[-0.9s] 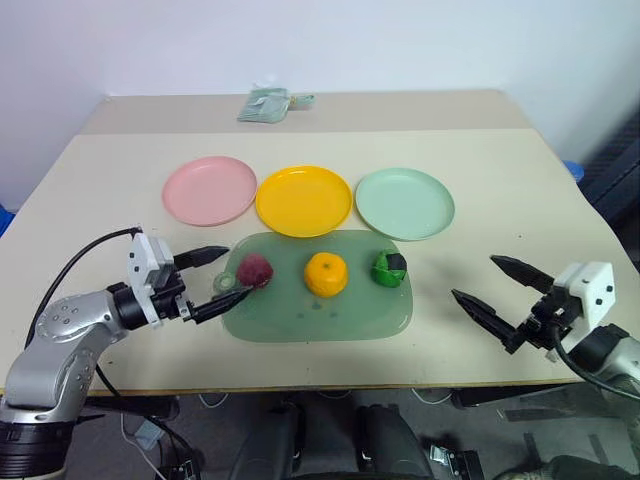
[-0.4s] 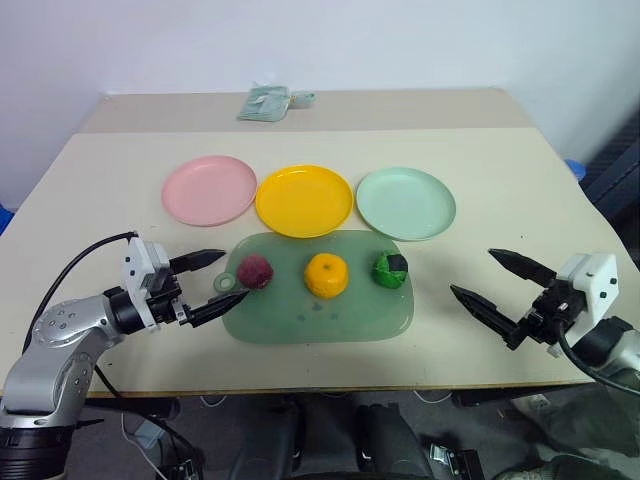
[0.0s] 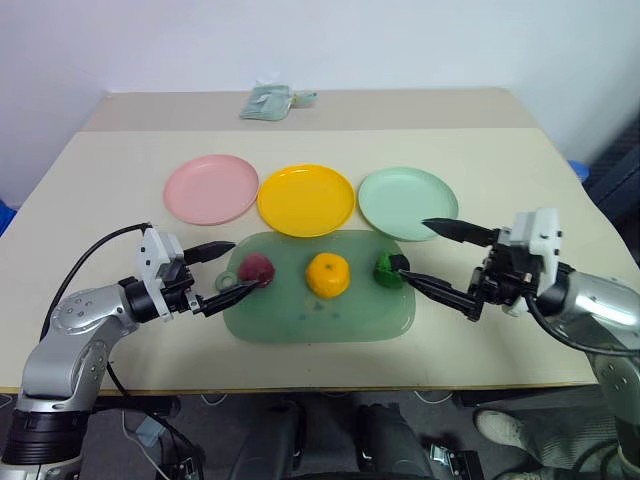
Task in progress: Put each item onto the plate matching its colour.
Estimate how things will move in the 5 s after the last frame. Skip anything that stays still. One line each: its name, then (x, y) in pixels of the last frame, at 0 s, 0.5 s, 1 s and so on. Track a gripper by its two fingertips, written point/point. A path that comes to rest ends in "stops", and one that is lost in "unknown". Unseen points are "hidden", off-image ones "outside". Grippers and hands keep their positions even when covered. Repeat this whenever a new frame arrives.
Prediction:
purple-red round fruit: (255, 271) (255, 271) (256, 242) (225, 189) (209, 185) (205, 189) stops
yellow-orange tangerine: (328, 275) (328, 275) (330, 274) (333, 274) (325, 272) (321, 273) (317, 271) (301, 209) (298, 192) stops
left gripper: (236, 244)/(260, 281) (244, 253)/(266, 285) (243, 236)/(269, 249) (214, 186)/(239, 190) (201, 185)/(241, 190) (228, 245)/(244, 283) (239, 269)/(247, 319) (231, 241)/(257, 276) (236, 235)/(266, 268) (251, 244)/(274, 284) (275, 252)/(282, 301)
right gripper: (421, 221)/(398, 271) (385, 233)/(375, 283) (380, 226)/(369, 276) (378, 210)/(361, 258) (363, 204)/(342, 247) (333, 231)/(315, 272) (320, 248)/(304, 285) (308, 192)/(285, 225) (305, 173)/(281, 199) (332, 174)/(306, 193) (389, 230)/(363, 261)

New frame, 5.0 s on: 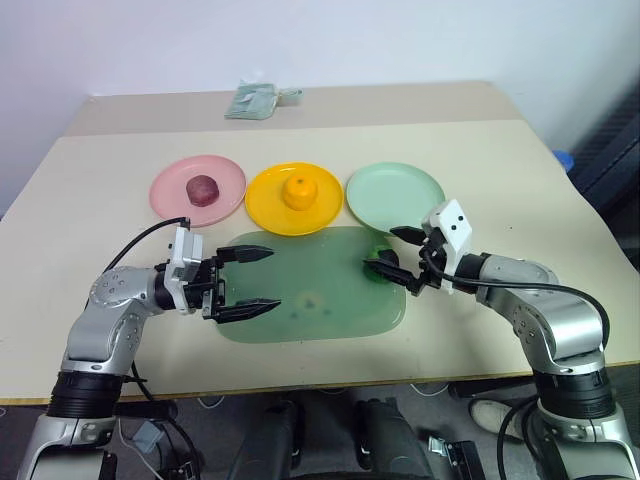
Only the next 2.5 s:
green vegetable with black patch: (383, 266) (385, 262) (391, 208) (402, 187) (414, 195) (420, 196)
left gripper: (275, 252)/(282, 301) (277, 256)/(284, 307) (269, 236)/(289, 276) (264, 218)/(294, 249) (238, 220)/(273, 247) (202, 235)/(237, 263)
right gripper: (389, 230)/(363, 261) (386, 247)/(363, 272) (392, 198)/(368, 219) (404, 175)/(378, 193) (436, 186)/(399, 204) (490, 241)/(445, 263)

